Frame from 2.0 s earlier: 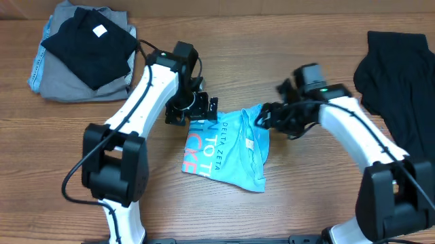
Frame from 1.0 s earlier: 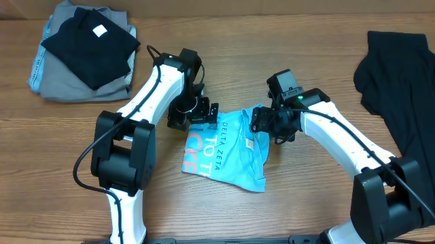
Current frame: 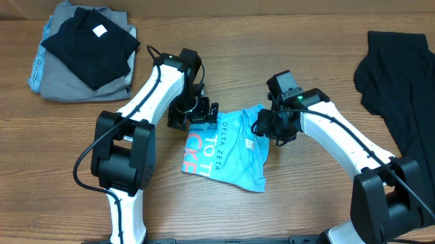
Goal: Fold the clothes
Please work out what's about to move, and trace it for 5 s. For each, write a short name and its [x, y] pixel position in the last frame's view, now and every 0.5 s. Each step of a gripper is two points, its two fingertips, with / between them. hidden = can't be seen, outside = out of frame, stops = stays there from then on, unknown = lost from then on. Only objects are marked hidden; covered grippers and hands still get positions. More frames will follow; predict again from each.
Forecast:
robot's left gripper: [186, 130]/[216, 126] [186, 130]/[216, 126] [186, 130]/[216, 127] [186, 130]/[216, 127] [186, 130]/[216, 127] [186, 130]/[216, 126] [186, 129]/[216, 127] [169, 125]/[197, 119] [167, 118]/[195, 113] [165, 117]/[194, 113] [161, 124]/[189, 121]
robot's right gripper: [256, 133]/[271, 135] [245, 136]/[260, 137] [250, 140]/[258, 140] [266, 138]/[269, 138] [271, 140]/[279, 141] [283, 146]/[300, 151] [286, 129]/[316, 143] [319, 116]/[343, 139] [333, 115]/[354, 141] stops

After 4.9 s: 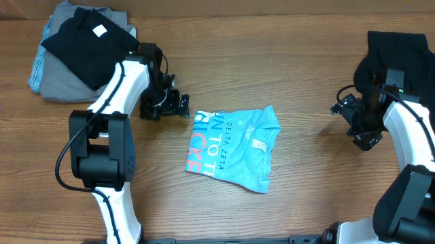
light blue printed T-shirt: [232, 148] [232, 148] [232, 148] [235, 149] [234, 149] [213, 121] [191, 97] [171, 75] [152, 51] [131, 45] [111, 33]
robot's left gripper: [161, 119]/[189, 117] [176, 131]/[200, 128] [195, 136]/[213, 132] [203, 137]/[219, 134] [207, 135]/[208, 135] [190, 104]/[191, 104] [162, 82]/[163, 82] [146, 56]/[147, 56] [131, 34]/[132, 34] [111, 29]/[112, 29] [101, 11]/[103, 11]

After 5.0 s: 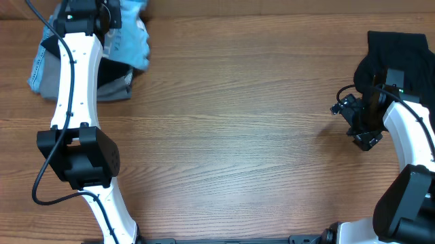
light blue printed T-shirt: [111, 33] [102, 36] [93, 39] [86, 42] stops
robot's left gripper: [101, 11]/[103, 11] [84, 13]/[85, 13] [52, 23]/[59, 22] [28, 40]/[64, 31] [48, 28]/[85, 16] [79, 31]/[119, 21] [82, 33]/[121, 23] stops
robot's right gripper: [333, 115]/[354, 140] [333, 115]/[354, 140] [333, 115]/[354, 140] [333, 115]/[354, 140] [333, 115]/[354, 140] [330, 101]/[347, 128] [328, 101]/[345, 128] [330, 101]/[347, 128] [357, 96]/[378, 126] [361, 113]/[392, 135] [344, 133]/[377, 145]

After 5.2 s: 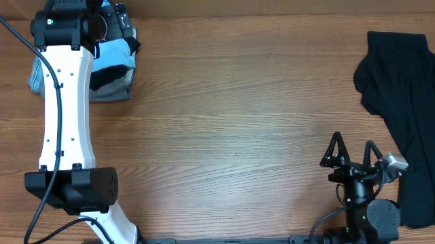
robot's left gripper: [82, 33]/[121, 23] [82, 33]/[121, 23] [82, 33]/[121, 23] [82, 33]/[121, 23] [82, 33]/[121, 23] [82, 33]/[121, 23] [82, 33]/[121, 23] [93, 46]/[133, 38] [100, 96]/[139, 88] [111, 137]/[147, 134] [114, 143]/[151, 143]
robot's right gripper: [336, 134]/[368, 143] [324, 131]/[357, 133] [324, 131]/[358, 131] [313, 135]/[347, 134] [310, 138]/[343, 138] stops

